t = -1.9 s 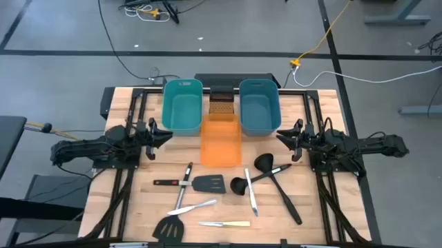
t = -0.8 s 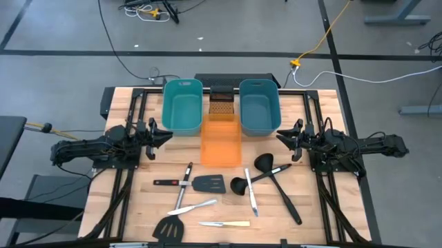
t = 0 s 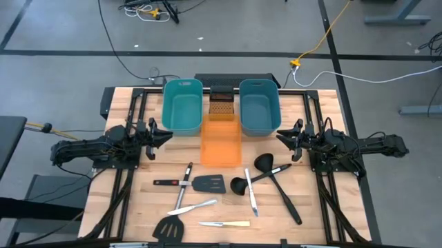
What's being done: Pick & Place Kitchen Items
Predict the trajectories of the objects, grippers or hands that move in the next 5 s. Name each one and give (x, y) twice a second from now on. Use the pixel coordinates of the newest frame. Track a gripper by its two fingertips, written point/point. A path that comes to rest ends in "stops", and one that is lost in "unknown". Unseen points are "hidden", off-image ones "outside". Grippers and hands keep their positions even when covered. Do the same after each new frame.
robot's left gripper: (173, 133)/(173, 136) (173, 133)/(173, 136) (173, 133)/(173, 136) (173, 133)/(173, 136) (173, 133)/(173, 136) (173, 133)/(173, 136) (173, 132)/(173, 134) (172, 137)/(172, 138) (163, 124)/(163, 126) (164, 127)/(165, 131) (164, 147)/(165, 159)

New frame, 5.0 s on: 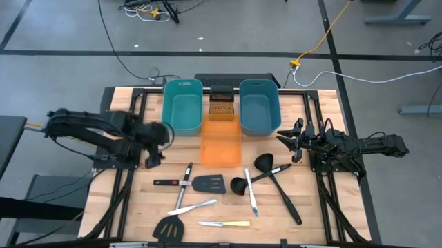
black spatula with red-accented handle: (190, 183) (190, 183) (190, 183) (190, 183) (190, 184) (190, 181) (190, 177) (186, 169) (181, 158) (184, 147) (190, 137)
robot's left gripper: (164, 147)/(165, 159) (167, 158)/(167, 172) (173, 173)/(172, 187) (170, 175)/(169, 188) (170, 177)/(169, 188) (169, 180)/(169, 185) (168, 176)/(168, 181) (165, 170)/(165, 175) (161, 160)/(162, 165) (166, 146)/(166, 151) (175, 145)/(176, 151)

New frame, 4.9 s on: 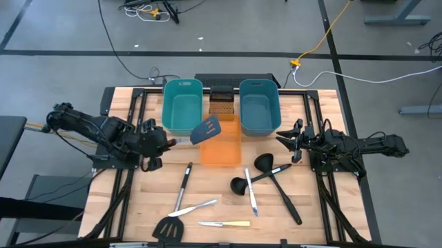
black spatula with red-accented handle: (186, 138) (202, 132) (215, 132) (222, 133) (221, 133) (221, 133) (213, 124) (195, 101) (185, 91) (182, 99) (177, 103)
robot's left gripper: (169, 144)/(170, 149) (192, 146)/(193, 151) (205, 148)/(207, 152) (211, 149)/(214, 152) (210, 154)/(213, 156) (209, 153)/(213, 155) (209, 149)/(212, 152) (181, 119)/(185, 121) (172, 109)/(176, 111) (169, 115)/(173, 117) (157, 120)/(161, 122)

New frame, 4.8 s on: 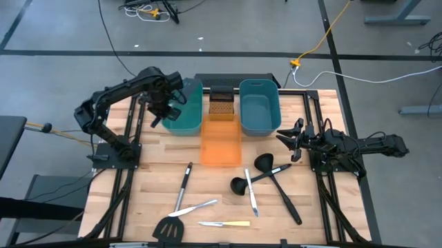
black spatula with red-accented handle: (177, 103) (176, 105) (176, 107) (175, 109) (175, 109) (176, 111) (177, 113) stops
robot's left gripper: (159, 118)/(163, 120) (159, 124)/(163, 126) (160, 125)/(164, 127) (159, 123)/(163, 126) (160, 124)/(164, 126) (161, 125)/(165, 127) (161, 126)/(165, 128) (163, 119)/(170, 123) (168, 93)/(173, 97) (162, 96)/(162, 96) (175, 125)/(175, 125)

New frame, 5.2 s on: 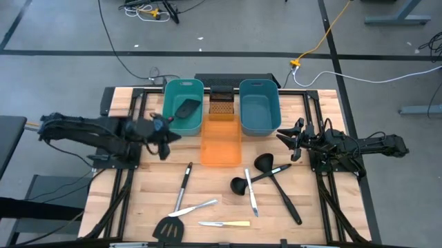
robot's left gripper: (181, 138)/(181, 138) (177, 150)/(177, 150) (180, 150)/(180, 150) (180, 152)/(180, 153) (180, 152)/(180, 153) (180, 155)/(180, 156) (180, 156)/(180, 157) (178, 154)/(178, 155) (173, 150)/(173, 150) stops
robot's right gripper: (276, 135)/(277, 130) (276, 135)/(277, 130) (277, 141)/(277, 136) (269, 152)/(268, 146) (257, 183)/(254, 173) (250, 216)/(246, 203) (248, 236)/(246, 223) (244, 230)/(243, 217) (243, 228)/(242, 216) (244, 225)/(244, 216) (246, 224)/(245, 216)

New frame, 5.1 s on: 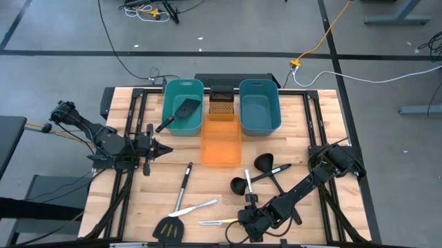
knife with cream handle: (224, 222) (224, 222) (222, 216) (238, 190) (253, 161) (253, 118) (253, 92) (253, 94) (254, 97) (254, 100) (251, 111)
robot's right gripper: (246, 223)/(246, 217) (244, 223)/(244, 219) (242, 216)/(241, 212) (255, 192)/(256, 187) (265, 170)/(265, 165) (257, 144)/(259, 140) (268, 101)/(271, 99) (271, 106)/(273, 103) (271, 108)/(273, 105) (270, 110)/(273, 107) (271, 109)/(276, 105)

